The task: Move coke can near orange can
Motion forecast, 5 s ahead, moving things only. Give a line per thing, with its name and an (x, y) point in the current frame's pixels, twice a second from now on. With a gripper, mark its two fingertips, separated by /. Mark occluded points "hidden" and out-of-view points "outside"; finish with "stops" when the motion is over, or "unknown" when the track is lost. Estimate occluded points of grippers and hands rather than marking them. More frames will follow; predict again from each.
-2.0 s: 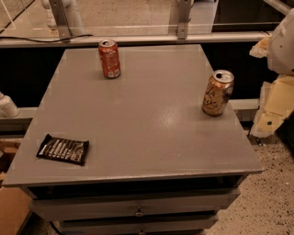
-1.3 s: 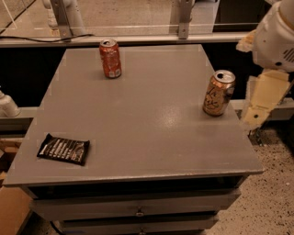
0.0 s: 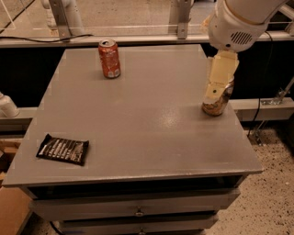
robot gripper with yellow fingers: (210, 100)/(203, 24) (202, 90)/(192, 20) (184, 78)/(171, 14) (165, 72)/(154, 13) (147, 67)/(137, 11) (136, 69)/(127, 14) (126, 69)/(119, 17) (119, 69)/(117, 18) (114, 71)/(115, 22) (113, 74)/(117, 25) (109, 76)/(115, 29)

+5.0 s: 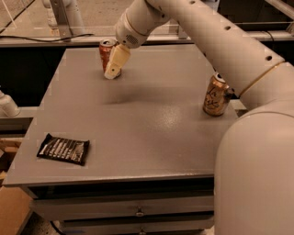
red coke can: (109, 59) (109, 59) (109, 59) (109, 59) (109, 59) (109, 59) (109, 59) (114, 58) (125, 57) (141, 60) (155, 65)
robot gripper with yellow fingers: (109, 76)/(115, 29) (108, 77)/(116, 31) (104, 75)/(114, 31) (101, 73)/(113, 33) (102, 69)/(112, 39) (104, 65)/(110, 45) (105, 63)/(109, 48) (110, 63)/(114, 48) (120, 61)/(125, 46) (137, 64)/(142, 48) (151, 70)/(156, 53)

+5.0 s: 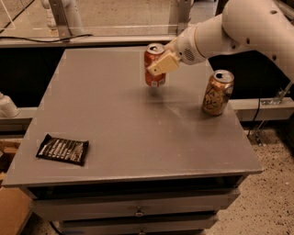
red coke can: (155, 65) (161, 69) (168, 70) (175, 70) (180, 72) (180, 75) (180, 79) (181, 79) (181, 79) (183, 77) (184, 75)
robot gripper with yellow fingers: (151, 70)/(156, 53) (157, 74)/(162, 56) (164, 75)/(170, 57) (171, 76)/(176, 57) (176, 78)/(181, 59) (177, 81)/(181, 62) (178, 84)/(181, 65) (179, 85)/(182, 65) (180, 86)/(183, 66) (181, 84)/(184, 64) (182, 81)/(186, 62)

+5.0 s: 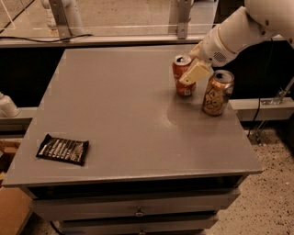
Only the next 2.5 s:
robot gripper with yellow fingers: (182, 81)/(186, 62) (188, 93)/(195, 43) (191, 91)/(199, 40) (200, 91)/(215, 37) (214, 100)/(236, 42) (225, 109)/(252, 49)

